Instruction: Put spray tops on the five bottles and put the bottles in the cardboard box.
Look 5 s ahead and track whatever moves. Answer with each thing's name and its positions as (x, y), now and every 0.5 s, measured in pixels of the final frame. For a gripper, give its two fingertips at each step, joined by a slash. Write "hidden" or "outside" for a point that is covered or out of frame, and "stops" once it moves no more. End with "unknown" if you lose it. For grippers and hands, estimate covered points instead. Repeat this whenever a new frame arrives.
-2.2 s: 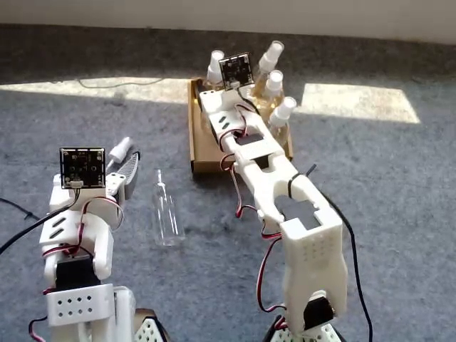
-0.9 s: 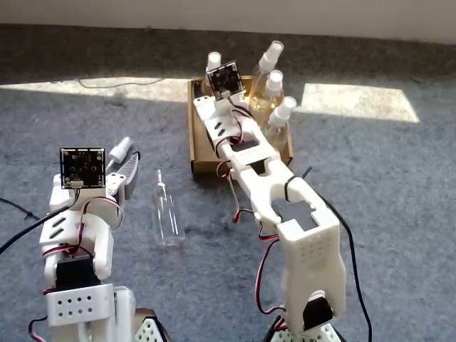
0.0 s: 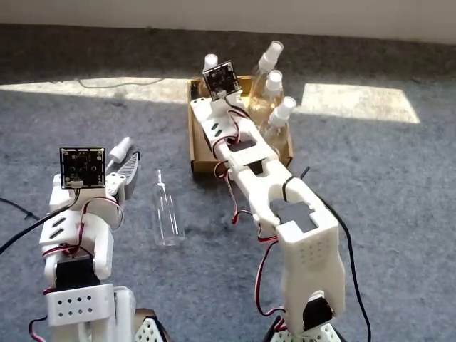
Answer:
clear plastic bottle: (167, 214) (167, 214) (167, 214) (167, 214) (167, 214) (167, 214) (167, 214) (167, 215) (168, 219) (185, 230) (222, 231)
left gripper: (96, 152)/(138, 152) (96, 152)/(138, 152) (96, 152)/(138, 152) (96, 152)/(138, 152) (99, 152)/(140, 152) (43, 143)/(89, 128) outside outside outside outside outside
right gripper: (194, 85)/(219, 80) (194, 85)/(220, 80) (193, 87)/(237, 74) (193, 87)/(238, 73) (189, 40)/(241, 27) (160, 59)/(217, 37) (143, 184)/(179, 155) (147, 206)/(182, 184) (153, 212)/(185, 196) (170, 216)/(193, 208) (196, 220)/(219, 207)

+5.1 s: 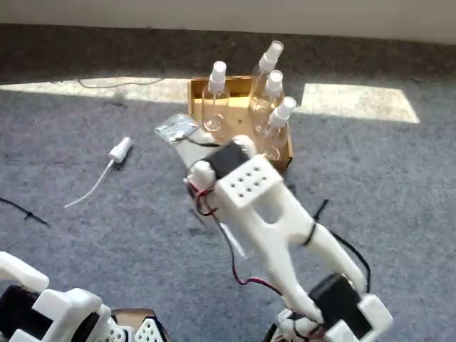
left gripper: outside outside outside outside outside outside outside (47, 162)/(101, 167) (82, 128)/(131, 140) (101, 141)/(140, 154) (118, 148)/(130, 156)
right gripper: (201, 221)/(224, 207) (368, 223)/(393, 221) (381, 239)/(405, 241) (386, 223)/(409, 225) (380, 219)/(403, 223) (376, 229)/(399, 233) (377, 228)/(400, 232) (356, 211)/(380, 206) (308, 224)/(331, 212) (291, 233)/(313, 217) (283, 231)/(306, 214)

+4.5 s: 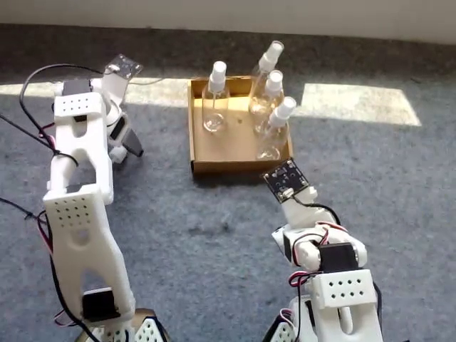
clear plastic bottle: hidden hidden hidden (212, 205) (212, 205) (214, 203) (216, 201) (217, 201) (220, 200) (226, 198) (227, 197)
white spray top with tube: (108, 165) hidden (77, 148) (101, 141) (164, 128) (183, 123) (188, 121) (195, 128) (209, 151) (213, 170) (213, 182)
left gripper: (101, 141)/(140, 154) (118, 148)/(130, 156) (85, 126)/(101, 131) (87, 107)/(114, 110) (144, 93)/(173, 92) (162, 89)/(191, 89) (168, 88)/(196, 88) (178, 96)/(205, 97) (196, 125)/(220, 128) (195, 138)/(219, 144) (182, 130)/(214, 140)
right gripper: (291, 233)/(313, 217) (283, 231)/(306, 214) (227, 211)/(246, 194) (190, 203)/(210, 181) (184, 202)/(206, 181) (187, 200)/(208, 180) (190, 196)/(212, 178) (191, 195)/(213, 177) (195, 194)/(216, 175) (199, 192)/(221, 172) (199, 192)/(221, 172)

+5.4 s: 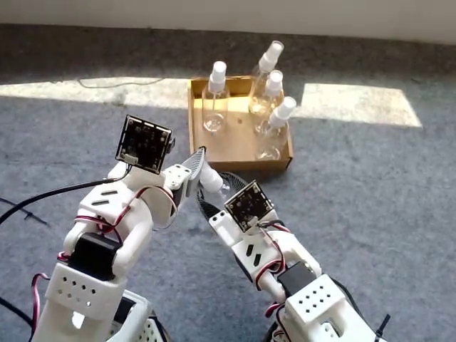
clear plastic bottle: (227, 197) (227, 197) (229, 196) (225, 170) (222, 144) (220, 130) (219, 133) (218, 136) (217, 137) (218, 136) (213, 138)
white spray top with tube: (213, 182) (213, 182) (215, 180) (217, 151) (218, 122) (218, 106) (216, 110) (214, 115) (214, 115) (215, 115) (207, 117)
left gripper: (174, 139)/(204, 148) (199, 157)/(224, 167) (177, 115)/(211, 129) (147, 137)/(177, 146) (116, 158)/(143, 162) (98, 171)/(123, 172) stops
right gripper: (199, 192)/(221, 172) (199, 192)/(222, 172) (201, 189)/(224, 171) (200, 157)/(225, 143) (199, 125)/(226, 115) (198, 108)/(227, 100) (198, 114)/(225, 106) (197, 119)/(224, 111) (197, 120)/(224, 112) (197, 120)/(224, 110) (190, 123)/(215, 111)

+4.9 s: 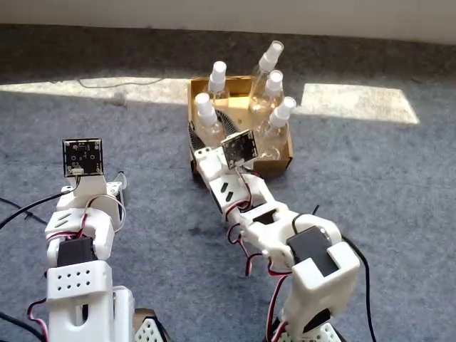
left gripper: (98, 171)/(123, 172) (98, 171)/(123, 172) (98, 171)/(123, 172) (98, 171)/(123, 172) (98, 171)/(123, 172) (98, 171)/(123, 172) (98, 171)/(123, 172) (98, 171)/(123, 172) (114, 171)/(138, 172) (125, 194)/(148, 196) (130, 224)/(151, 227)
right gripper: (190, 123)/(216, 110) (188, 124)/(214, 111) (189, 124)/(216, 110) (190, 123)/(217, 109) (191, 122)/(226, 106) (187, 88)/(227, 71) (191, 54)/(216, 41) (236, 132)/(245, 128) (278, 173)/(284, 172) (288, 219)/(296, 217) (291, 243)/(299, 242)

